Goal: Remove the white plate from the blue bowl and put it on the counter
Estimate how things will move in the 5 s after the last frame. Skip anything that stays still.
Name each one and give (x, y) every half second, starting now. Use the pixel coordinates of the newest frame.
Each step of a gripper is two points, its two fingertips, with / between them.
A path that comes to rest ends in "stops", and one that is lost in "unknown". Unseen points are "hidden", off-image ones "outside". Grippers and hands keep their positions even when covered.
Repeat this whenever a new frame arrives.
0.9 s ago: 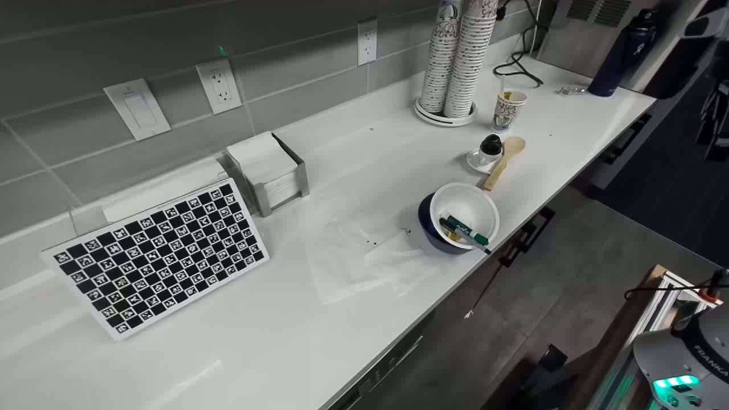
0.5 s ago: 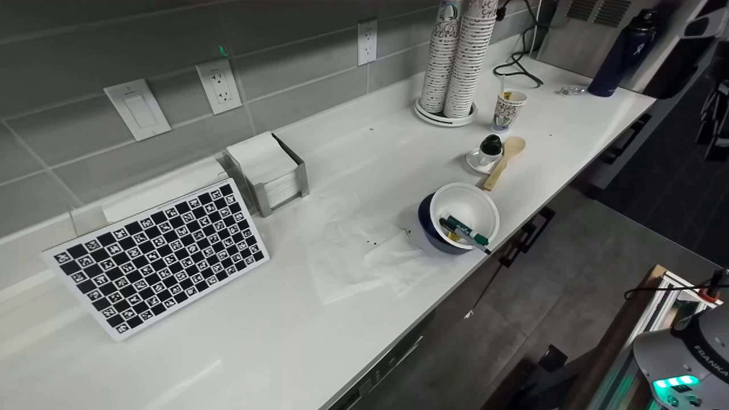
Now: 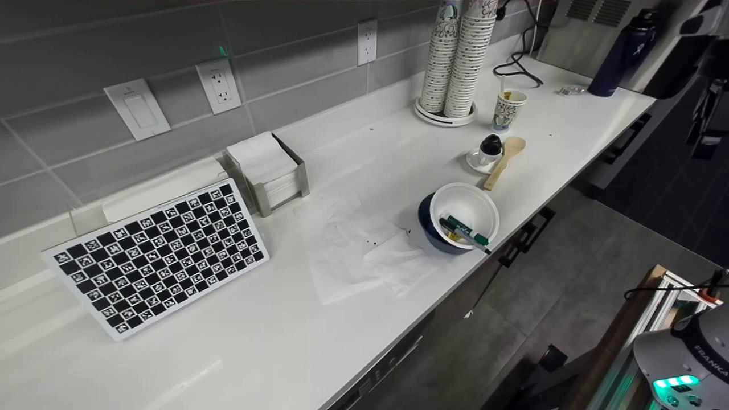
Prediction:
white bowl-shaped plate with pens: (465, 215) (465, 215) (465, 215) (465, 215) (465, 215) (465, 215) (464, 215) (471, 203) (469, 181) (458, 164) (442, 153)
gripper: (693, 144)/(696, 157) (618, 140)/(597, 145) (584, 176)/(558, 183) (560, 183)/(535, 182) (513, 193)/(490, 195) (492, 207)/(477, 212) (481, 205)/(477, 207) (487, 200)/(485, 200) (496, 182)/(494, 182) (479, 165)/(477, 163) (479, 164)/(476, 163)

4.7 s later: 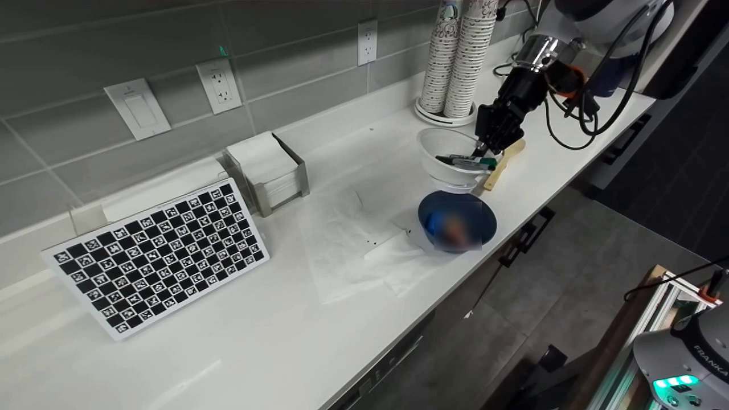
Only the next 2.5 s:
white bowl-shaped plate with pens: (454, 159) (436, 150) (418, 140) (390, 155) (363, 170) (337, 184)
gripper: (479, 164)/(476, 163) (479, 164)/(476, 163) (447, 150)/(444, 148) (383, 163)/(380, 161) (357, 183)/(353, 181) (382, 165)/(363, 156)

